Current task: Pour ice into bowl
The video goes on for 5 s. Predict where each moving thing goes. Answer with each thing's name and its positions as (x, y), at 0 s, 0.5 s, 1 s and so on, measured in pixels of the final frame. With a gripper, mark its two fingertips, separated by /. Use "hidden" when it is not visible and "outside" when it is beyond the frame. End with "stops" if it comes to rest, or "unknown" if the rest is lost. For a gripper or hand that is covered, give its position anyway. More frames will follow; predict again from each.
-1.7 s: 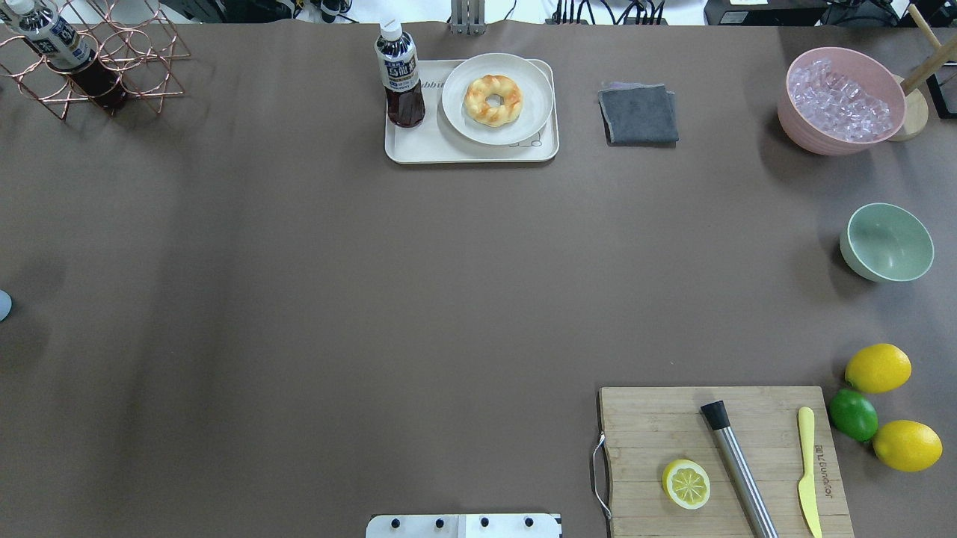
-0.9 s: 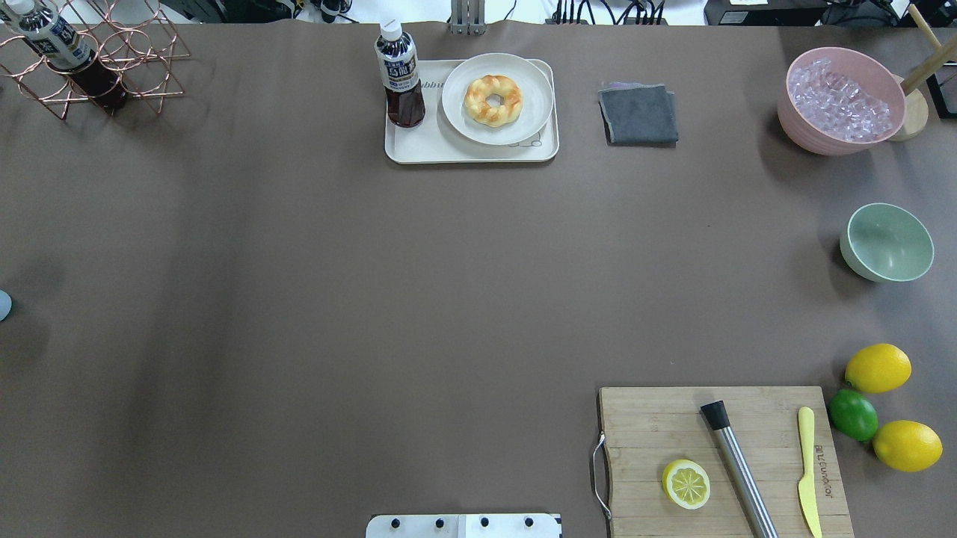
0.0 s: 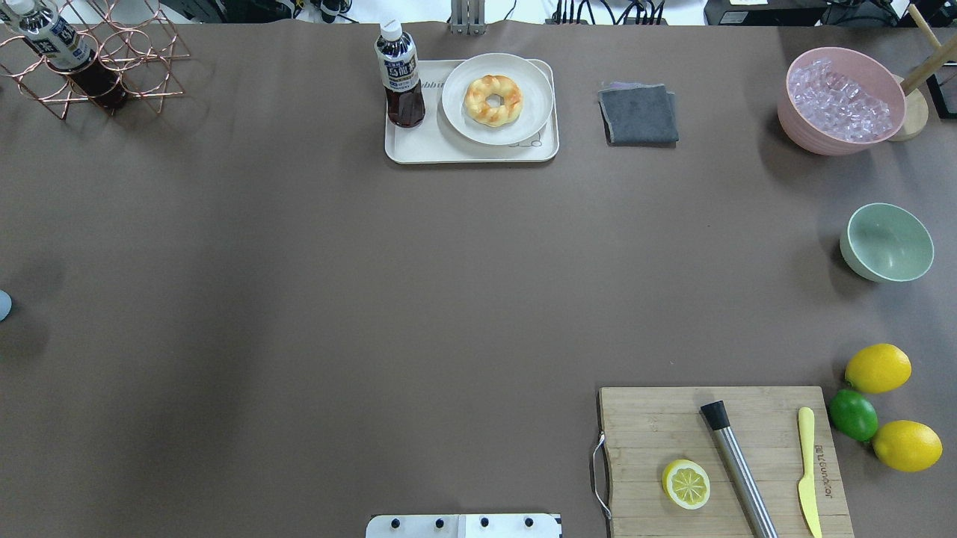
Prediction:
green bowl: (887, 242) (887, 242) (887, 242) (887, 242) (887, 242) (883, 238) (878, 234) (867, 223) (846, 191) (803, 148) (720, 104)
robot's left gripper: outside outside outside outside outside outside outside outside outside/(0, 252) outside/(9, 267) outside/(11, 271)
robot's right gripper: outside outside (917, 199)/outside (893, 214)/(942, 209) (884, 223)/(931, 216) (885, 230)/(918, 225) (897, 230)/(900, 230) (888, 219)/(891, 219) (870, 191)/(872, 191) (837, 140)/(840, 139) (757, 100)/(760, 100)

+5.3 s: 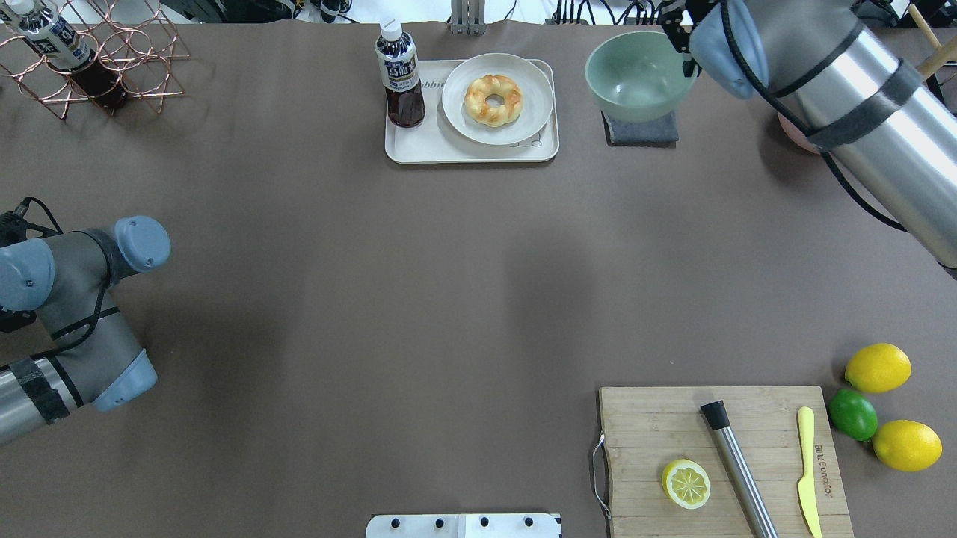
green bowl: (640, 76) (525, 80) (408, 119) (339, 182) (313, 238) (312, 279) (314, 305) stops
robot's left gripper: outside/(4, 270) outside outside outside outside outside outside/(8, 244) (8, 259)/(32, 224) (35, 242)/(60, 207) (98, 223)/(123, 187) (181, 232)/(206, 194)
robot's right gripper: (684, 78)/(687, 78) (574, 79)/(577, 79) (455, 121)/(458, 121) (392, 185)/(395, 185) (362, 238)/(365, 238) (358, 277)/(360, 277) (359, 303)/(361, 303) (354, 306)/(362, 306) (348, 254)/(392, 256) (450, 105)/(497, 106) (642, 59)/(683, 54)

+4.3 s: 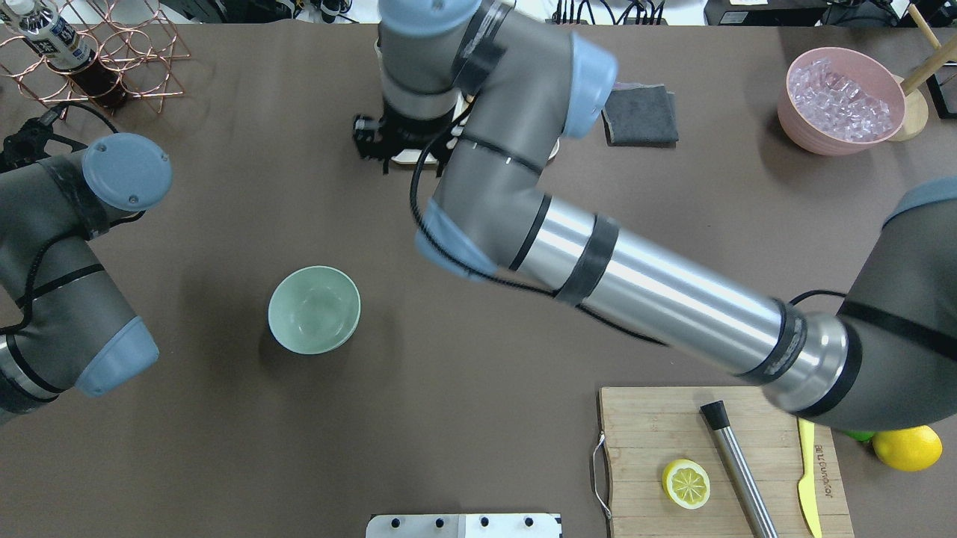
light blue cup: hidden hidden hidden (312, 252) (350, 259) (359, 268) (357, 277) (355, 285) (347, 278) (338, 271) (329, 264)
robot's left gripper: (63, 228)/(88, 192) (139, 226)/(164, 188) (234, 249)/(258, 211) (303, 273)/(321, 235) (343, 282)/(358, 241) (380, 283)/(390, 240) (379, 284)/(383, 240) (367, 306)/(366, 263) (367, 309)/(360, 268) (360, 288)/(346, 248) (351, 274)/(332, 236)
robot's right gripper: (382, 176)/(429, 178) (556, 63)/(600, 61) (735, 66)/(775, 60) (894, 97)/(946, 94) outside outside outside outside stops

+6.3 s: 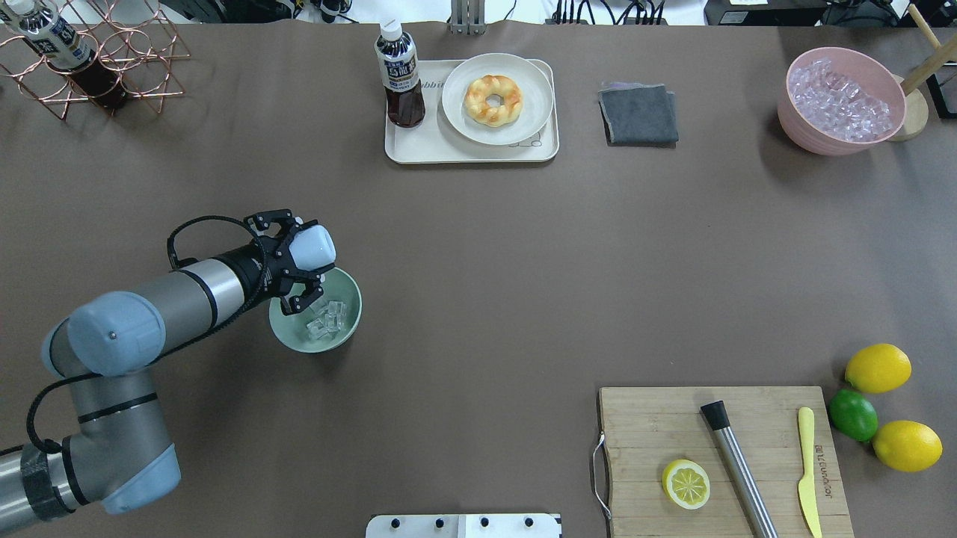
light blue cup: (311, 248) (238, 192) (139, 180) (63, 197) hidden hidden hidden hidden hidden hidden hidden
robot's left gripper: (329, 262)/(314, 224) (263, 204)/(250, 160) (137, 199)/(131, 153) (22, 230)/(31, 186) outside outside outside outside outside outside outside/(8, 285)
robot's right gripper: outside outside outside outside outside outside outside (802, 138)/(863, 145) (607, 160)/(668, 165) (445, 211)/(507, 216) (355, 243)/(415, 246)

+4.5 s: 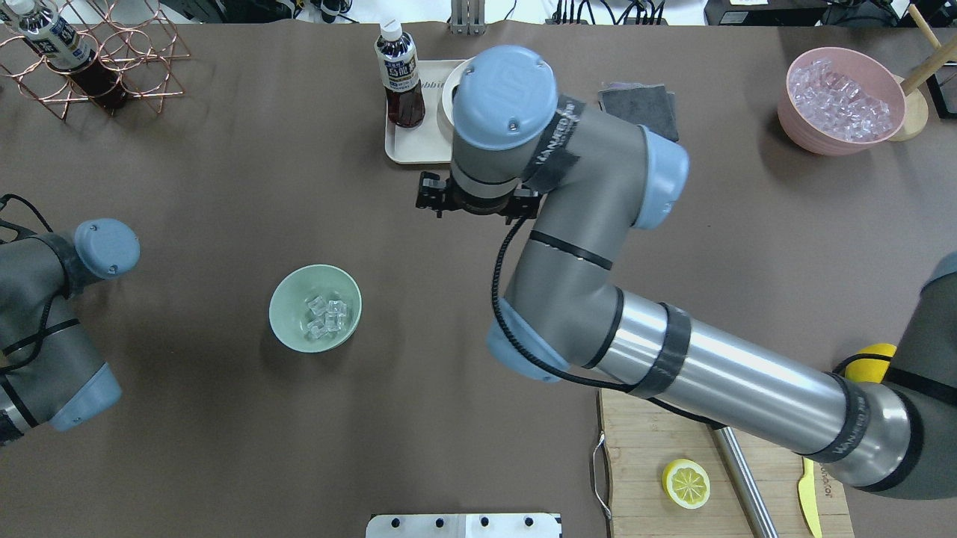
green bowl: (314, 309) (314, 309) (314, 309) (314, 309) (315, 307) (318, 302) (367, 250) (489, 203) (648, 163) (809, 165) (898, 188)
clear ice cubes: (325, 317) (325, 317) (325, 317) (325, 317) (324, 316) (323, 315) (371, 264) (487, 220) (639, 181) (795, 181) (886, 201)
robot's left gripper: outside outside/(8, 286) outside/(23, 268) outside outside outside outside outside outside outside outside
robot's right gripper: (437, 213)/(498, 219) (351, 245)/(411, 248) (326, 280)/(383, 280) (321, 307)/(375, 305) (335, 309)/(355, 309) (360, 300)/(363, 300) (407, 250)/(410, 250) (518, 196)/(521, 195) (676, 153)/(678, 152) (833, 151)/(835, 150) (941, 175)/(943, 175)

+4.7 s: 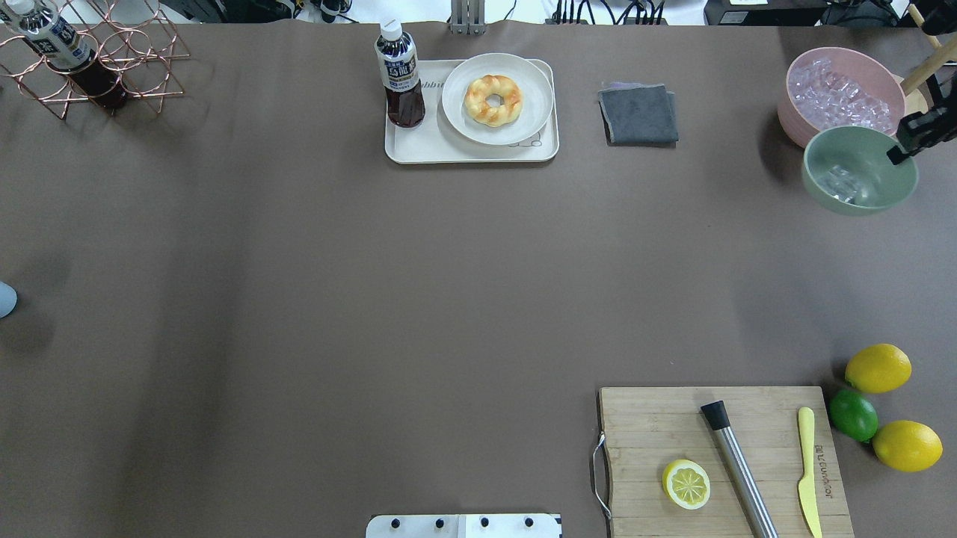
green bowl: (860, 170) (918, 197) (954, 218) (955, 236) (955, 252) (955, 257) stops
clear ice cubes: (845, 185) (907, 210) (948, 229) (954, 243) (951, 260) (952, 264) stops
robot's right gripper: (877, 159)/(879, 159) outside outside outside outside outside outside outside outside outside outside

